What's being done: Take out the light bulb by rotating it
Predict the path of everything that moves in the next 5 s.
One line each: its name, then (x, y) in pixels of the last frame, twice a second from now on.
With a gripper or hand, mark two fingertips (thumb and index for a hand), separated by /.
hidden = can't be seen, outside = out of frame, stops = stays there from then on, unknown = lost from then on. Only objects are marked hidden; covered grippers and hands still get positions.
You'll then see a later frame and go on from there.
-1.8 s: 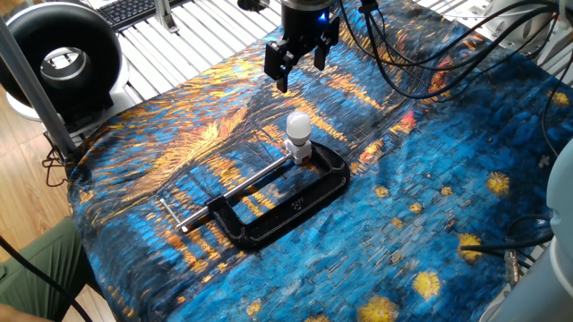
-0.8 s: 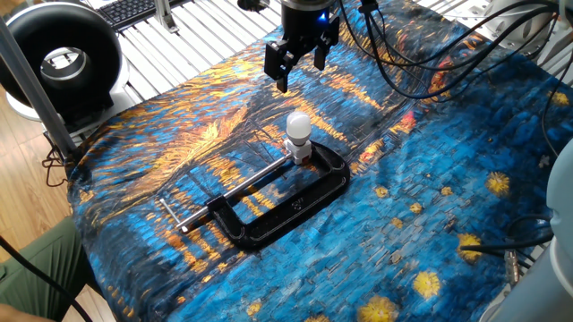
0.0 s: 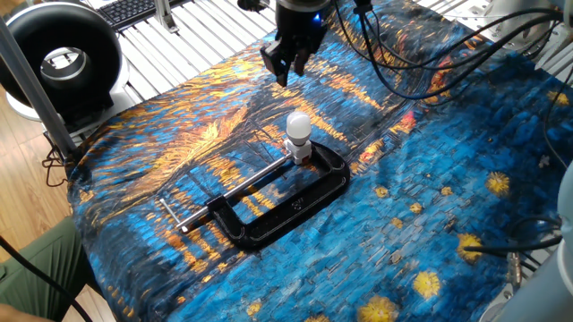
gripper: (288, 81)/(288, 81) (286, 81)/(286, 81) (289, 86)/(289, 85) (290, 85)/(290, 85) (290, 84)/(290, 84) (287, 86)/(287, 86) (293, 96)/(294, 95) (314, 104)/(315, 103) (313, 110)/(329, 96) (319, 116)/(335, 100) (320, 119)/(335, 104)

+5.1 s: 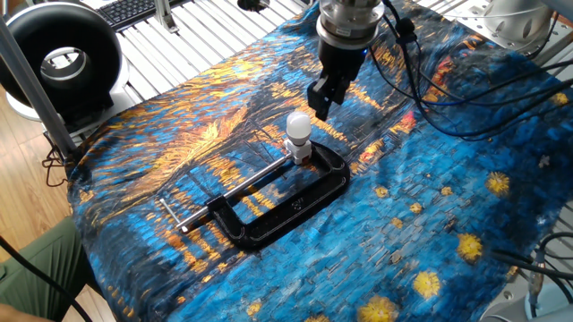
white light bulb: (298, 127) (298, 127) (298, 127) (298, 127) (298, 127) (300, 128) (314, 138) (308, 138) stops
black C-clamp: (268, 196) (268, 196) (268, 196) (268, 196) (268, 196) (268, 197) (278, 203) stops
white bulb socket: (298, 150) (298, 150) (298, 150) (298, 150) (298, 150) (300, 151) (313, 161) (308, 161) stops
human hand: outside outside outside outside (72, 283)/(85, 277) (187, 238)/(209, 226) (221, 230)/(245, 218) stops
gripper: (320, 119)/(335, 104) (319, 120)/(335, 105) (311, 123)/(326, 108) (309, 122)/(324, 108) (312, 122)/(326, 107) (309, 120)/(324, 105) (301, 119)/(317, 103) (290, 118)/(306, 103) (295, 123)/(310, 107) (300, 131)/(315, 115) (300, 136)/(316, 120)

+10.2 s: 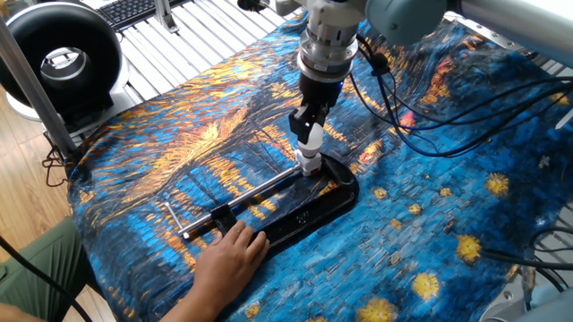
gripper: (303, 141)/(316, 128) (301, 138)/(313, 129) (300, 133)/(312, 125) (296, 137)/(317, 120) (301, 142)/(318, 121) (305, 145)/(314, 120) (308, 141)/(314, 117) (304, 137)/(314, 116) (299, 137)/(311, 119) stops

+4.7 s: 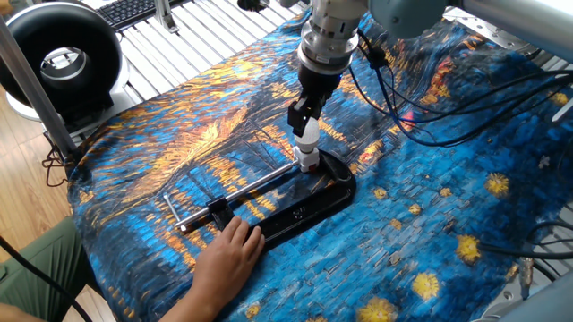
gripper: (298, 134)/(313, 119) (301, 137)/(315, 124) (300, 139)/(313, 128) (302, 136)/(309, 129) (303, 134)/(308, 127) (307, 131)/(308, 125) (305, 130)/(305, 124) (312, 132)/(305, 108) (319, 131)/(304, 101) (324, 130)/(320, 103) (317, 131)/(325, 109)

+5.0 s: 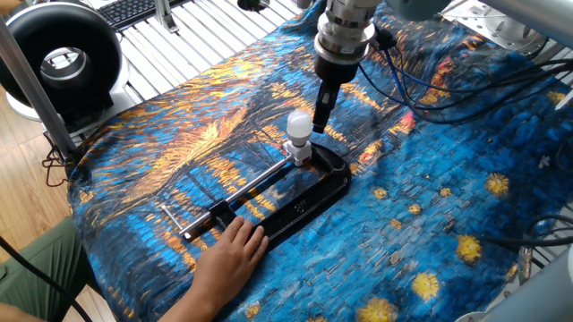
gripper: (318, 131)/(325, 109) (308, 132)/(320, 113) (298, 133)/(313, 116) (293, 133)/(308, 117) (292, 133)/(306, 118) (292, 133)/(306, 120) (295, 131)/(305, 122) (297, 129)/(301, 125) (299, 125)/(302, 121) (302, 120)/(303, 116) (302, 118)/(302, 115)

